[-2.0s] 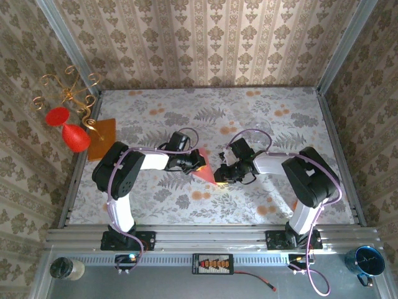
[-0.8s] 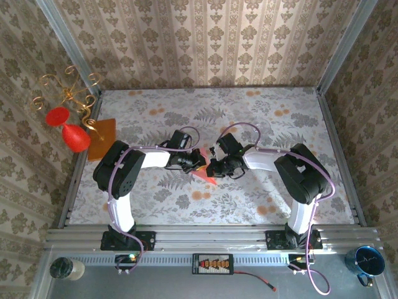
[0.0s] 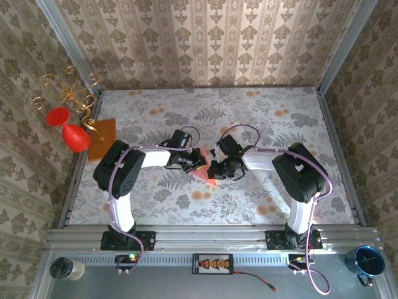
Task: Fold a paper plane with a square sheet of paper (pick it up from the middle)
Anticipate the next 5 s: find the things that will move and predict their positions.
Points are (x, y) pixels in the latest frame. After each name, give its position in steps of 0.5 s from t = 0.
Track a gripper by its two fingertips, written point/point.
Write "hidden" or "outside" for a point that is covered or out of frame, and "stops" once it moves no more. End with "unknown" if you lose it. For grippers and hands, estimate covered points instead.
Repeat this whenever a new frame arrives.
robot's left gripper: (206, 165)/(206, 165) (206, 166)/(206, 166) (206, 166)/(206, 166) (206, 165)/(206, 165) (206, 165)/(207, 165) (208, 161)/(208, 161) (208, 168)/(209, 168) (204, 165)/(204, 165) (194, 158)/(194, 158) (184, 152)/(184, 152) (198, 158)/(199, 158)
robot's right gripper: (210, 177)/(210, 177) (215, 183)/(215, 183) (221, 190)/(222, 190) (212, 176)/(212, 176) (212, 177)/(213, 177) stops

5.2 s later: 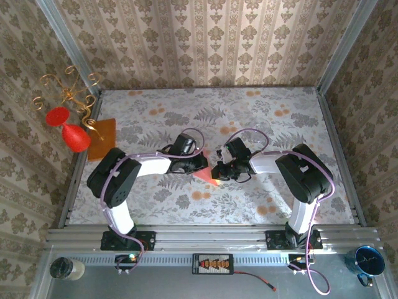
pink paper sheet: (200, 164) (200, 164) (200, 164) (200, 165) (201, 166) (201, 166) (201, 166) (201, 155) (202, 145) (202, 135) (204, 134)
robot's left gripper: (207, 165)/(207, 165) (204, 164)/(204, 164) (187, 152)/(187, 152) (179, 148)/(180, 147) (172, 158)/(180, 154) (170, 159)/(186, 151) (172, 158)/(187, 150) (175, 155)/(190, 148) (197, 143)/(206, 140) (204, 142)/(209, 141) (208, 141)/(210, 140)
robot's right gripper: (213, 179)/(213, 179) (213, 180)/(214, 180) (213, 179)/(214, 179) (213, 178)/(213, 178) (207, 160)/(213, 161) (207, 160)/(213, 160) (205, 160)/(208, 159) (208, 156)/(208, 156) (211, 131)/(211, 131) (211, 128)/(211, 128) (212, 128)/(212, 128)

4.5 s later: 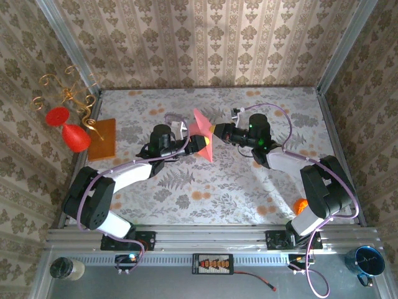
pink paper sheet: (202, 135) (204, 134) (205, 133) (202, 131) (194, 132) (190, 137) (197, 140) (204, 144) (205, 147) (207, 152) (208, 158)
robot's left gripper: (204, 142)/(209, 141) (208, 141)/(210, 140) (208, 141)/(209, 140) (202, 141)/(203, 141) (196, 140)/(198, 141) (193, 148)/(194, 149) (192, 150)/(193, 151) (194, 155)/(196, 158) (197, 156)/(201, 161) (212, 158)/(220, 162) (193, 162)/(201, 162)
robot's right gripper: (211, 128)/(211, 128) (212, 128)/(212, 128) (212, 127)/(214, 129) (226, 127)/(231, 131) (243, 128)/(252, 132) (254, 132)/(262, 137) (256, 134)/(264, 141) (255, 137)/(262, 143) (254, 137)/(261, 144) (254, 137)/(262, 144) (250, 139)/(259, 146)

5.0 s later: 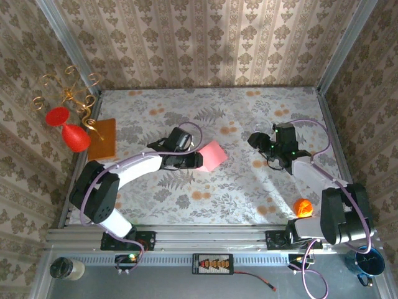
pink paper sheet: (208, 158) (208, 158) (208, 158) (209, 158) (211, 159) (212, 159) (212, 159) (212, 159) (211, 159) (213, 158) (218, 154)
robot's left gripper: (193, 163)/(201, 162) (194, 156)/(200, 155) (192, 156)/(198, 155) (200, 161)/(205, 159) (201, 162)/(205, 159) (201, 162)/(205, 159) (200, 162)/(205, 159) (200, 162)/(204, 159) (200, 162)/(204, 159) (193, 160)/(200, 156) (197, 159)/(209, 162)
robot's right gripper: (251, 139)/(259, 146) (243, 141)/(252, 148) (238, 144)/(247, 151) (223, 159)/(231, 165) (218, 170)/(222, 174) (216, 167)/(219, 172) (217, 166)/(220, 170) (217, 163)/(220, 167) (216, 162)/(218, 165) (219, 163)/(219, 164) (227, 160)/(227, 161)

